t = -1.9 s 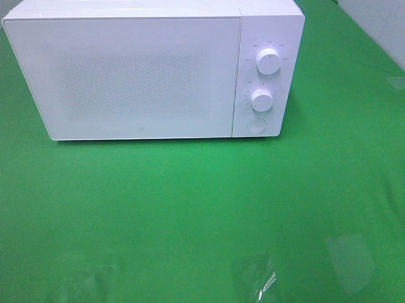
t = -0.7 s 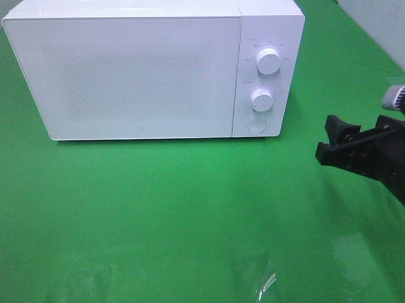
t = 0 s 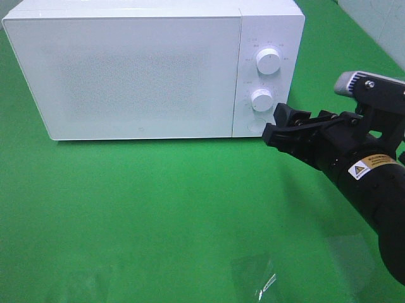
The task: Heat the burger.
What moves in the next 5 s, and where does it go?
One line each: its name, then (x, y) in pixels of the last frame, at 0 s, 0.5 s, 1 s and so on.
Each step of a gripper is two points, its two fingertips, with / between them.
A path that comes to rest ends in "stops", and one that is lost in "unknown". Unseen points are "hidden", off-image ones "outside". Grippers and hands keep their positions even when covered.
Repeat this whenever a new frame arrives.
white microwave door: (129, 77) (129, 77) (129, 77) (129, 77) (129, 77) (129, 77) (129, 77) (129, 79) (122, 97) (93, 133) (71, 145)
right gripper: (265, 134)/(278, 110) (300, 128)/(296, 110) (296, 156)/(292, 143) (280, 146)/(277, 136) (264, 136)/(262, 128) (260, 132)/(258, 126) (258, 131)/(257, 125) (257, 129)/(256, 123) stops

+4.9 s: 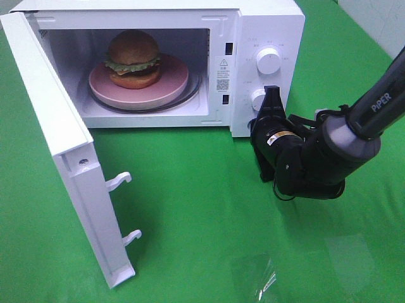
right gripper: (256, 129)/(254, 123) (257, 128)/(254, 119) (270, 126)/(267, 118) (256, 133)/(263, 133) (241, 141)/(259, 148) (248, 148)/(259, 136) (262, 155)/(260, 116) (272, 174)/(266, 87) (272, 167)/(266, 81) (223, 160)/(218, 82) (205, 145)/(199, 74)

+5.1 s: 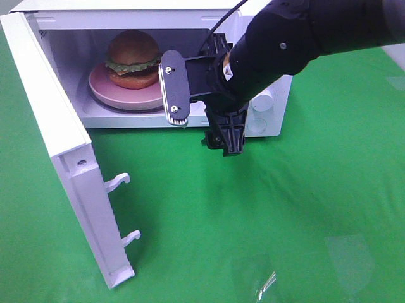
pink plate: (139, 81) (139, 81) (139, 81) (139, 81) (140, 82) (146, 85) (157, 86) (152, 93) (156, 106) (178, 123) (226, 140)
burger: (133, 59) (133, 59) (133, 59) (133, 59) (134, 60) (145, 62) (164, 63) (158, 67) (162, 76) (185, 90) (233, 104)
right gripper: (202, 142)/(195, 73) (185, 133)/(180, 72) (167, 125)/(164, 71) (160, 126)/(159, 75) (157, 125)/(157, 83) (161, 108)/(160, 100) (167, 109)/(166, 101) (172, 116)/(170, 108) (188, 131)/(185, 122) (219, 150)/(216, 140) (274, 169)/(270, 158)

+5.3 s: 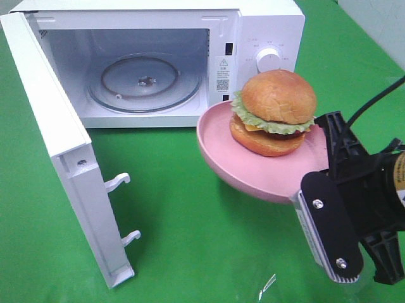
pink plate: (267, 150) (325, 159) (382, 160) (397, 161) hidden hidden hidden hidden (397, 210) stops
burger: (273, 113) (337, 126) (394, 136) hidden hidden hidden hidden hidden hidden hidden hidden
right gripper: (321, 183)/(317, 170) (380, 193)/(378, 178) outside outside outside (392, 226)/(401, 203) (386, 224)/(398, 196) (378, 222)/(392, 179) (359, 194)/(370, 169) outside outside

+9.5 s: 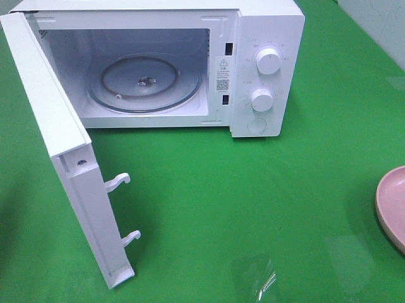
white microwave door: (71, 145) (71, 145) (71, 145) (87, 136) (121, 108) (126, 90) (129, 78) stops
left gripper: outside outside (25, 121)/(17, 165) (65, 137)/(64, 176) (122, 115)/(134, 146) (160, 88)/(179, 114) (194, 75)/(217, 97) (198, 78)/(223, 97) (213, 110)/(227, 132) (221, 152)/(225, 177) (110, 119)/(119, 160)

